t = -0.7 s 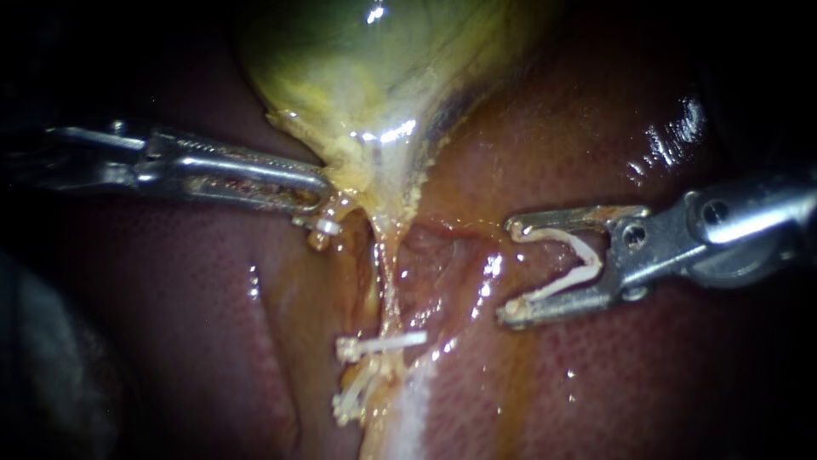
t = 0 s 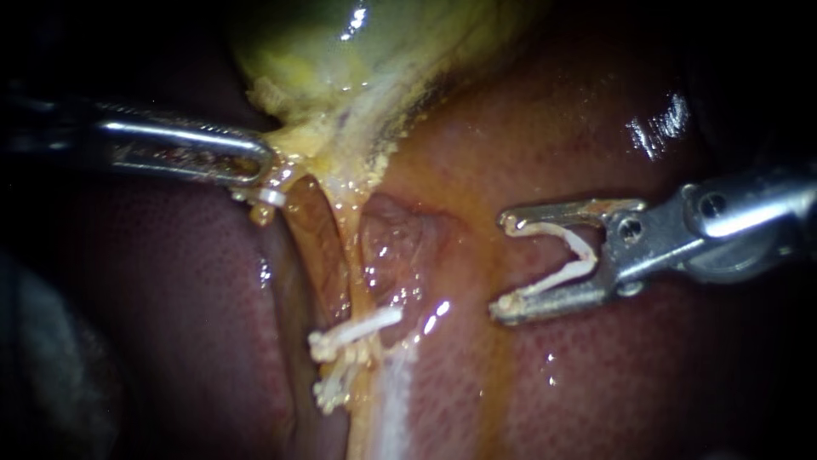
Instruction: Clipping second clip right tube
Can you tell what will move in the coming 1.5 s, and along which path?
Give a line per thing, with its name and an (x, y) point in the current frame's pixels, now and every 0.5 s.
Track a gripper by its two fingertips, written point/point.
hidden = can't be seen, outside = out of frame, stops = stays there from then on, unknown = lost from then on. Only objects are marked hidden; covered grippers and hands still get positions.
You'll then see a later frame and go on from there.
white surgical clip: (550, 266) (448, 281) (370, 312) (351, 360)
right gripper: (499, 218)/(492, 314) (407, 241)/(386, 329) (328, 280)/(309, 356) (297, 329)/(289, 409)

